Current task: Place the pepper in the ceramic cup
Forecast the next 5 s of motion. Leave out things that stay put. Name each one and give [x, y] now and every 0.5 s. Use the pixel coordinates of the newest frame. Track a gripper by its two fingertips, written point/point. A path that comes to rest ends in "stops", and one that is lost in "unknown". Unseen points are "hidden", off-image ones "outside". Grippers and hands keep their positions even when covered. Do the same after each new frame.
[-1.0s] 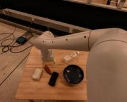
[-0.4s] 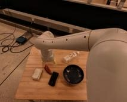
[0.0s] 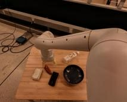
robot's right gripper: [45, 67]/[57, 66] [45, 67]/[57, 66] [45, 67]/[57, 66] [45, 67]/[57, 66] [45, 67]/[57, 66] [42, 69]/[54, 66] [42, 72]/[53, 68] [42, 73]/[53, 68] [43, 72]/[52, 68] [42, 72]/[52, 68] [45, 70]/[48, 69]

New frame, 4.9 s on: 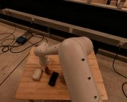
red pepper: [47, 70] [49, 68] [51, 63] [50, 58] [50, 54] [48, 50] [45, 49] [45, 49] [44, 50] [44, 51] [45, 51]
robot's right gripper: [44, 71]/[49, 68] [48, 68]/[49, 68] [51, 63]/[52, 62] [50, 58]/[51, 58] [50, 53]/[51, 53] [47, 49]/[48, 49] [45, 48]/[46, 47] [44, 47]/[45, 47] [42, 48]/[45, 47] [39, 51]/[48, 47] [37, 51]/[49, 47]

